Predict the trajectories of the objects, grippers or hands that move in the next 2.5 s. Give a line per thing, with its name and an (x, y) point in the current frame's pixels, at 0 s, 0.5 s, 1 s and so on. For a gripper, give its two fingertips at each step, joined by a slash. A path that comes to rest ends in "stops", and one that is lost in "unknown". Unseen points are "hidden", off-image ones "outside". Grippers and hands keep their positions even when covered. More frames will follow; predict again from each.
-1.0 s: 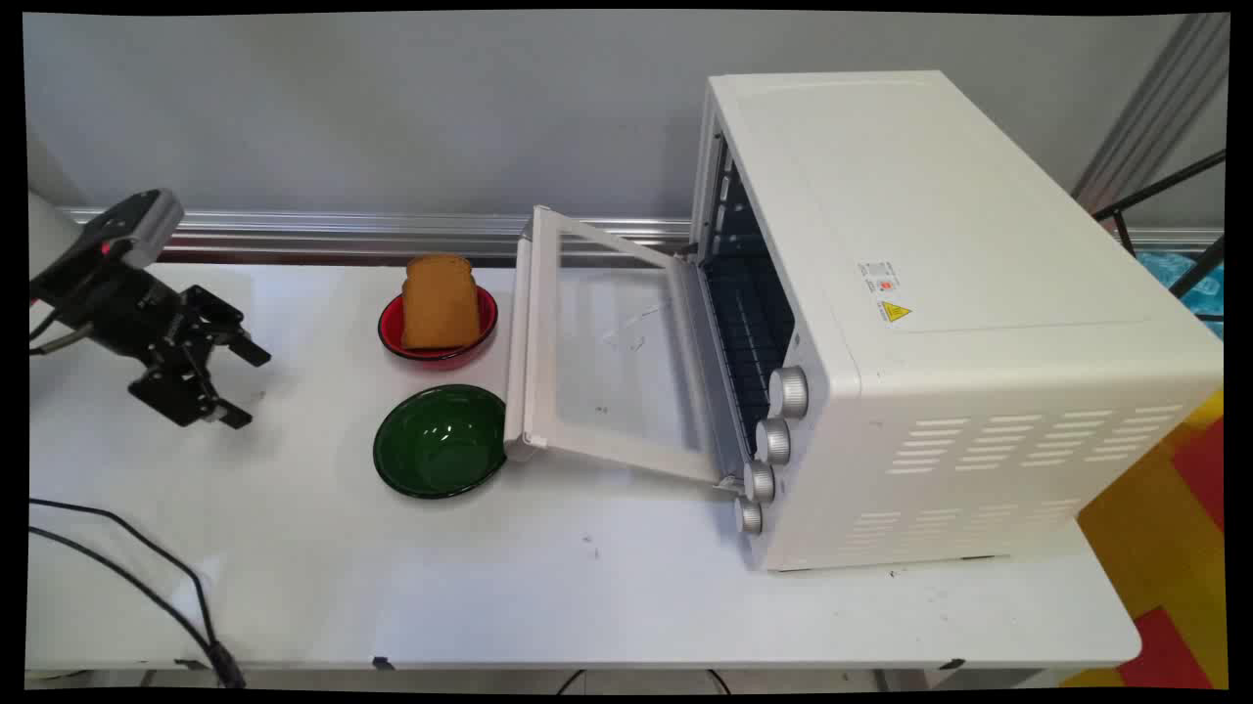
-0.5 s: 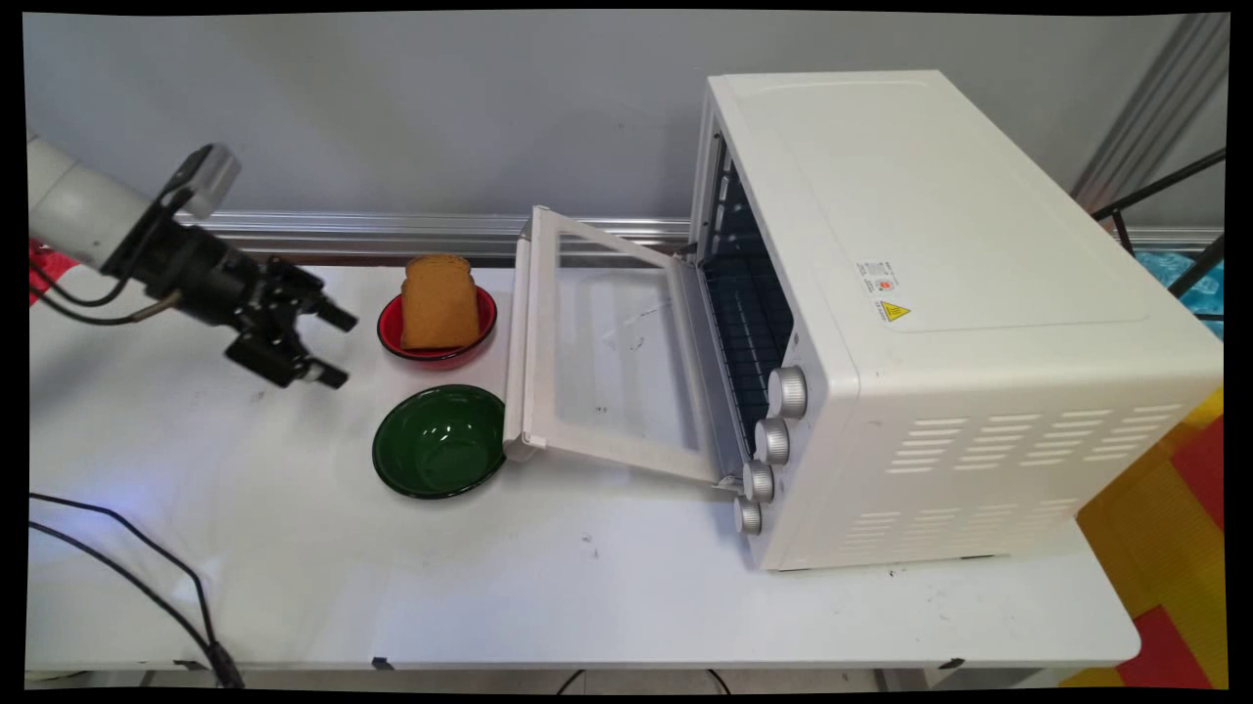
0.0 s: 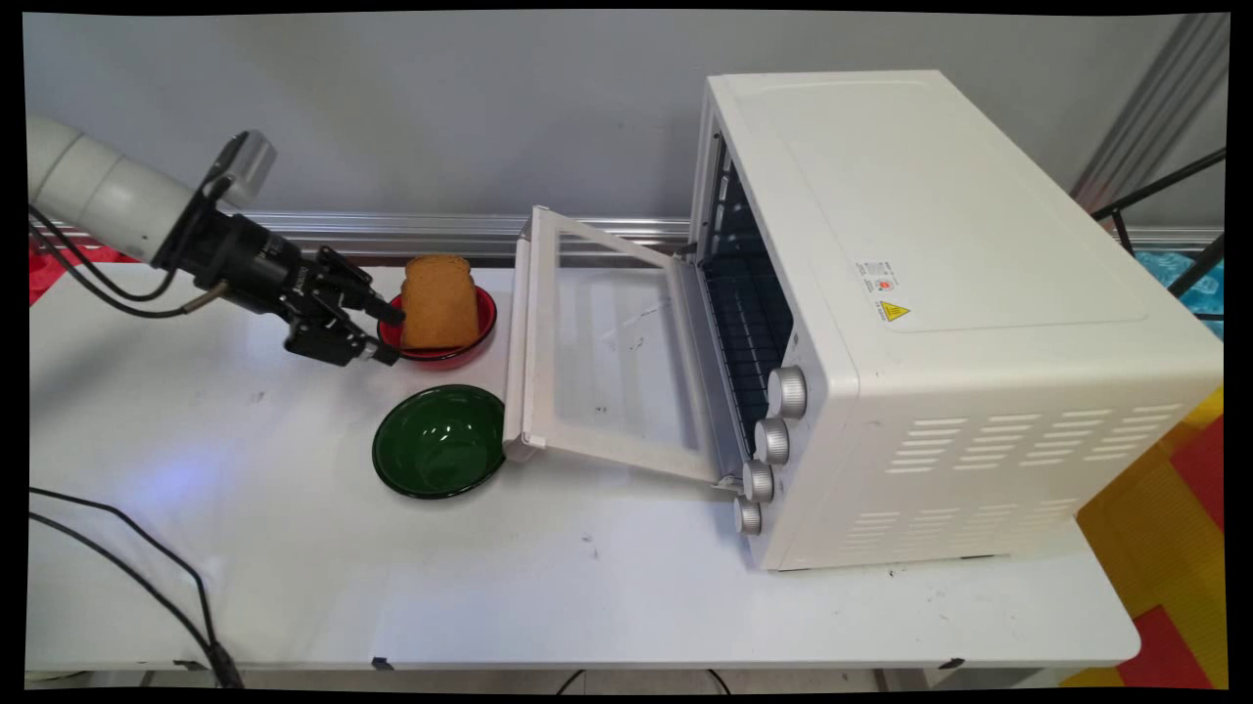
white toaster oven door: (613, 350) (613, 350) (613, 349) (613, 348) (632, 326) (646, 311)
black robot gripper: (403, 319)/(394, 358) (436, 339)/(432, 352) (477, 342)/(473, 353) (518, 344)/(514, 354) (546, 305)/(543, 315) (564, 278)/(562, 287)

